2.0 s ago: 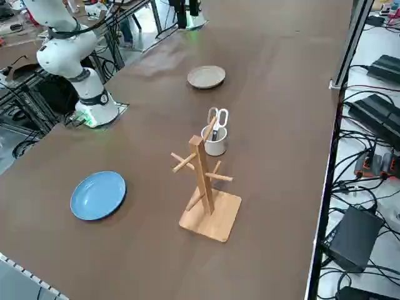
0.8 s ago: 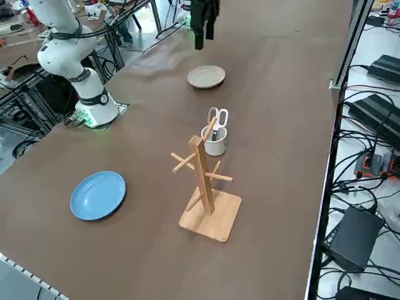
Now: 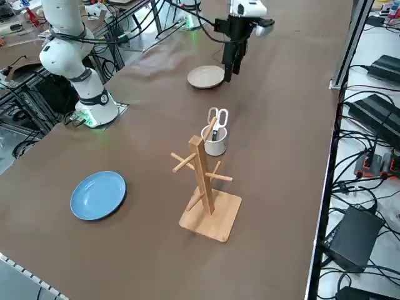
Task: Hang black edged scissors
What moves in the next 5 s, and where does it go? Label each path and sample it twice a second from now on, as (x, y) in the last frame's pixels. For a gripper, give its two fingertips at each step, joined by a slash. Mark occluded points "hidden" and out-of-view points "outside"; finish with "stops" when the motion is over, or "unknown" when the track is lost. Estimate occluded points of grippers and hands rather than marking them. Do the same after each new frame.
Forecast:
white-handled scissors with black blades: (217, 122) (217, 122) (217, 122) (217, 122) (217, 122) (217, 122) (219, 121) (223, 117) (228, 113) (225, 111) (220, 110)
gripper: (227, 81)/(236, 74) (223, 93)/(233, 89) (211, 105)/(221, 102) (207, 110)/(216, 109) (207, 112)/(215, 110) (207, 114)/(214, 112) (208, 116)/(213, 114) (213, 114)/(213, 114) (220, 107)/(221, 106) (228, 87)/(229, 86) (227, 74)/(229, 73)

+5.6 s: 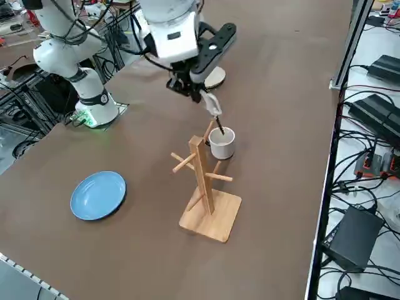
white-handled scissors with black blades: (214, 109) (214, 107) (214, 108) (214, 109) (216, 112) (217, 116) (212, 124) (207, 132) (203, 138) (202, 141) (200, 145)
gripper: (199, 98)/(201, 96) (199, 97)/(201, 95) (197, 100)/(198, 97) (199, 98)/(201, 95) (202, 100)/(204, 98) (201, 108)/(203, 106) (199, 117)/(200, 114) (194, 123)/(195, 120) (188, 132)/(189, 129) (187, 134)/(188, 131) (183, 137)/(188, 129)

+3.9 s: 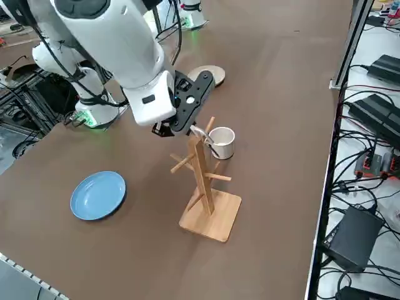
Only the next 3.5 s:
white-handled scissors with black blades: (204, 137) (202, 140) (201, 143) (198, 149) stops
gripper: (189, 130)/(190, 128) (187, 133)/(189, 131) (184, 136)/(188, 131) (179, 142)/(193, 119) (186, 130)/(204, 101) (201, 74)/(218, 53) (198, 31)/(213, 18) (181, 27)/(195, 14)

